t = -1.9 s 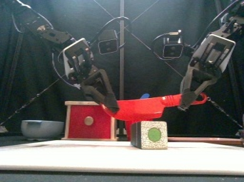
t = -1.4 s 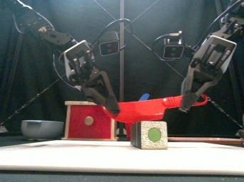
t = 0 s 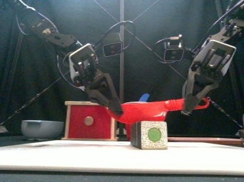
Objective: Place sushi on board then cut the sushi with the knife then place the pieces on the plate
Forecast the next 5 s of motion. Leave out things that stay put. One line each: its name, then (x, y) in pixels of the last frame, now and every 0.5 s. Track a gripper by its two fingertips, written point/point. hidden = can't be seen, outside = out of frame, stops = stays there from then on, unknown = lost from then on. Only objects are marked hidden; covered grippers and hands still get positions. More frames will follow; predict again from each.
red plastic knife: (154, 111) (153, 110) (153, 110) (154, 110) (154, 111) (155, 112) (155, 113) (154, 113) (153, 115) (151, 122) (150, 130)
left gripper: (121, 115)/(118, 114) (120, 115)/(117, 113) (120, 115)/(117, 113) (120, 115)/(117, 113) (121, 115)/(118, 113) (121, 114)/(118, 113) (121, 115)/(118, 113) (121, 115)/(118, 113) (120, 117)/(117, 116) (118, 126)/(115, 125) (116, 135)/(113, 133)
right gripper: (186, 114)/(184, 111) (186, 113)/(184, 111) (186, 113)/(184, 111) (186, 114)/(184, 112) (187, 116)/(185, 114) (188, 118)/(186, 116) (188, 120)/(186, 118) (187, 120)/(185, 118) (186, 122)/(184, 119) (184, 127)/(182, 125) (183, 136)/(182, 133)

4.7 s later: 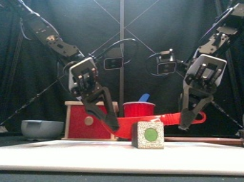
red plastic knife: (150, 125) (150, 131) (148, 124) (148, 109) (151, 103) (154, 109) (155, 118) (156, 127) (155, 115) (154, 105) (156, 103)
left gripper: (117, 130)/(114, 128) (116, 135)/(113, 133) (116, 129)/(113, 127) (114, 113)/(112, 112) (115, 106)/(112, 105) (118, 114)/(115, 112) (118, 123)/(115, 121) (116, 131)/(113, 129) (114, 118)/(111, 117) (112, 108)/(109, 107) (112, 107)/(109, 105)
right gripper: (183, 129)/(181, 127) (183, 137)/(182, 134) (180, 129)/(179, 127) (181, 115)/(180, 113) (186, 109)/(184, 107) (191, 115)/(189, 113) (193, 125)/(191, 123) (196, 136)/(194, 133) (194, 122)/(192, 120) (194, 111)/(192, 109) (197, 109)/(195, 107)

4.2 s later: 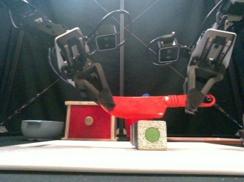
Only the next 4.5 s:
red plastic knife: (154, 106) (155, 104) (156, 102) (159, 105) (161, 107) (161, 103) (162, 106) (162, 111) (162, 128) (160, 107)
left gripper: (112, 109)/(109, 108) (112, 108)/(109, 106) (111, 106)/(109, 105) (113, 109)/(111, 107) (115, 111)/(112, 109) (116, 106)/(112, 105) (116, 110)/(113, 109) (116, 116)/(112, 114) (114, 132)/(111, 130) (113, 111)/(110, 110)
right gripper: (191, 112)/(189, 110) (195, 110)/(193, 108) (199, 109)/(196, 106) (202, 111)/(200, 109) (204, 114)/(202, 111) (204, 110)/(201, 108) (205, 113)/(202, 111) (205, 118)/(202, 116) (206, 137)/(204, 133) (203, 116)/(201, 113)

